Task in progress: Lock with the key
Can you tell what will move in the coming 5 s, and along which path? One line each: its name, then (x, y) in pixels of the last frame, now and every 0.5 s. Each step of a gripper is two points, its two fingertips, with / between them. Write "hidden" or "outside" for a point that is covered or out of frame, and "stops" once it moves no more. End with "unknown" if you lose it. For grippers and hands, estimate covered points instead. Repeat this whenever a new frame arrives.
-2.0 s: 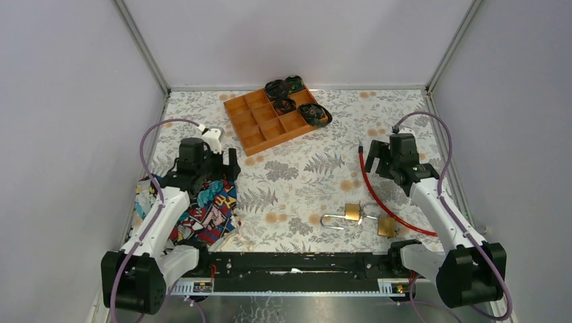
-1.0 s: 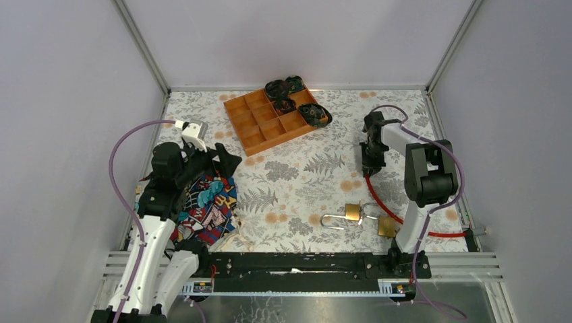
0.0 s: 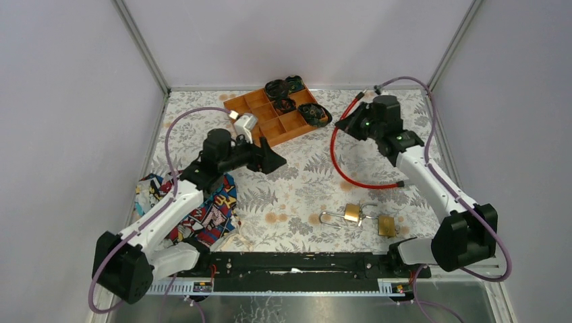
red cable lock: (357, 150) (317, 158) (303, 159) (297, 159) (295, 164) (300, 162) (312, 134) (299, 123) (299, 124) (297, 126) (294, 120)
robot's left gripper: (273, 155)/(287, 160) (287, 157)/(302, 168) (289, 161)/(291, 162) (279, 158)/(279, 160) (276, 161)/(276, 163) (277, 153)/(280, 169) (257, 147)/(272, 165) (254, 135)/(270, 147) (261, 137)/(276, 150) (268, 143)/(272, 147) (290, 155)/(290, 156)
robot's right gripper: (338, 125)/(338, 125) (298, 131)/(298, 131) (292, 128)/(301, 132) (323, 124)/(339, 104) (303, 161)/(310, 145) (311, 160)/(312, 159) (324, 137)/(325, 135) (317, 128)/(318, 125) (313, 127)/(315, 125) (311, 130)/(312, 128) (319, 125)/(320, 122)

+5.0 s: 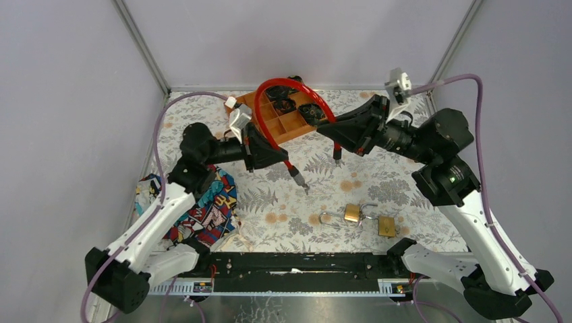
red cable lock: (294, 120) (288, 133) (311, 138) (330, 182) (322, 174) (321, 160) (321, 161) (318, 166) (317, 170) (325, 184) (320, 175)
robot's left gripper: (290, 154)/(290, 155) (288, 170)/(288, 172) (286, 151)/(286, 152) (284, 165)/(284, 166) (283, 171)/(283, 177) (259, 123)/(276, 140) (282, 130)/(294, 153) (282, 111)/(294, 128) (292, 130)/(294, 131) (290, 151)/(291, 153) (277, 161)/(277, 164)
robot's right gripper: (318, 125)/(319, 123) (315, 131)/(316, 128) (315, 149)/(332, 125) (329, 167)/(341, 134) (319, 151)/(320, 148) (321, 135)/(323, 135) (320, 136)/(323, 136) (313, 140)/(315, 140) (310, 144)/(313, 143) (323, 167)/(335, 148) (329, 188)/(338, 166)

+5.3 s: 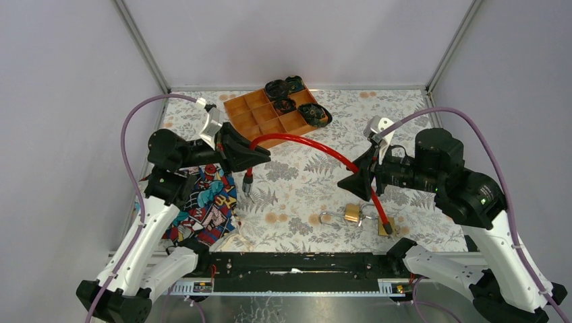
red cable lock: (317, 170) (316, 167) (308, 160) (312, 151) (315, 143) (318, 136) (320, 133) (318, 136) (317, 138) (331, 110) (320, 111)
robot's left gripper: (271, 153)/(271, 155) (270, 152)/(270, 154) (274, 141)/(280, 153) (263, 131)/(277, 150) (270, 130)/(283, 151) (275, 130)/(281, 139) (279, 125)/(289, 140) (270, 120)/(282, 133) (280, 131)/(282, 132) (313, 131)/(313, 134) (310, 166)/(307, 172)
robot's right gripper: (338, 182)/(346, 167) (348, 181)/(354, 172) (334, 157)/(337, 155) (325, 151)/(327, 151) (331, 141)/(333, 140) (331, 140)/(333, 140) (335, 138)/(336, 137) (331, 143)/(333, 142) (330, 144)/(331, 143) (345, 120)/(347, 117) (338, 99)/(338, 94)

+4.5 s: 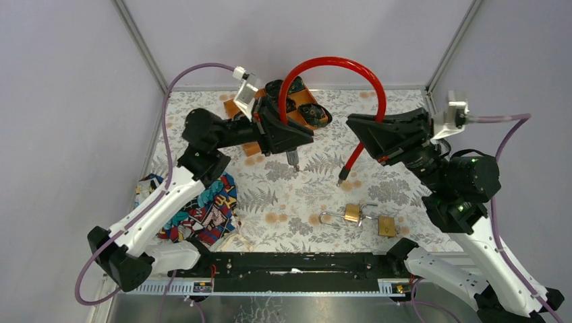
red cable lock: (332, 108) (319, 112) (329, 140) (326, 147) (325, 157) (332, 166) (332, 164) (328, 158) (328, 155) (326, 157) (324, 158)
robot's left gripper: (314, 132)/(314, 135) (311, 170)/(308, 175) (316, 202)/(312, 208) (306, 163)/(308, 166) (301, 193)/(302, 196) (316, 198)/(319, 204) (298, 177)/(315, 190) (275, 170)/(294, 182) (281, 152)/(294, 164) (287, 147)/(290, 160) (285, 152)/(287, 159)
robot's right gripper: (346, 117)/(347, 114) (339, 100)/(339, 95) (345, 117)/(346, 113) (343, 122)/(346, 120) (340, 151)/(342, 149) (347, 153)/(350, 152) (348, 163)/(351, 163) (347, 160)/(350, 161) (340, 163)/(343, 163) (333, 162)/(336, 161) (333, 162)/(336, 160)

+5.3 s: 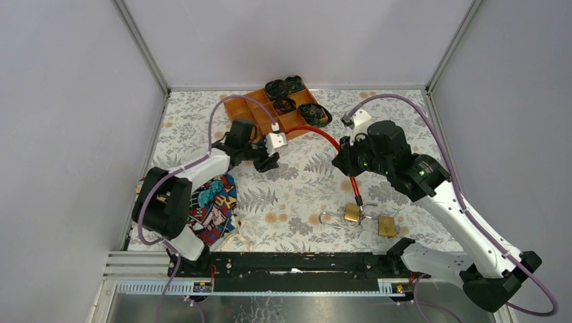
red cable lock: (323, 159) (319, 160) (319, 160) (319, 160) (319, 159) (319, 158) (319, 125) (319, 93) (341, 102) (354, 121) (349, 118)
robot's left gripper: (275, 156)/(278, 165) (268, 159)/(269, 171) (265, 146)/(272, 158) (270, 149)/(275, 158) (265, 159)/(269, 168) (267, 154)/(273, 165) (273, 160)/(274, 161) (317, 121)/(317, 124) (321, 138)/(319, 144) (322, 156)/(321, 163) (327, 151)/(328, 157)
robot's right gripper: (334, 161)/(336, 160) (335, 162)/(337, 160) (335, 161)/(337, 160) (335, 161)/(337, 160) (335, 160)/(337, 158) (335, 160)/(337, 158) (336, 158)/(339, 157) (329, 95)/(332, 93) (363, 74)/(365, 69) (362, 78)/(364, 73) (352, 72)/(352, 68)

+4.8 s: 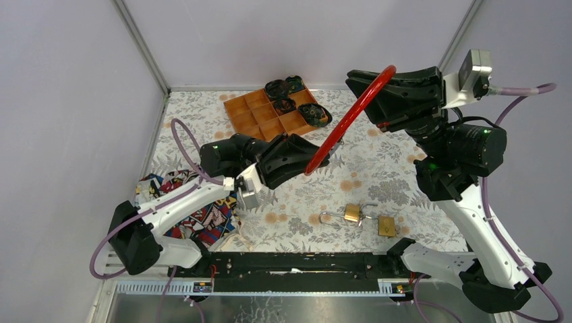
red cable lock: (350, 120) (345, 114) (347, 112) (351, 111) (349, 111) (359, 111) (364, 108) (368, 105) (372, 110) (369, 97) (366, 83)
robot's left gripper: (327, 153)/(328, 159) (329, 154)/(330, 160) (327, 147)/(329, 154) (326, 146)/(329, 153) (327, 146)/(329, 153) (331, 144)/(333, 151) (330, 144)/(333, 151) (337, 146)/(340, 152) (338, 143)/(341, 149) (332, 132)/(335, 139) (334, 112)/(337, 119)
robot's right gripper: (351, 76)/(352, 71) (344, 67)/(345, 63) (350, 69)/(351, 64) (351, 66)/(352, 61) (345, 68)/(346, 63) (350, 69)/(351, 65) (358, 67)/(359, 64) (347, 65)/(348, 63) (346, 69)/(348, 65) (322, 94)/(323, 90) (332, 79)/(334, 77)

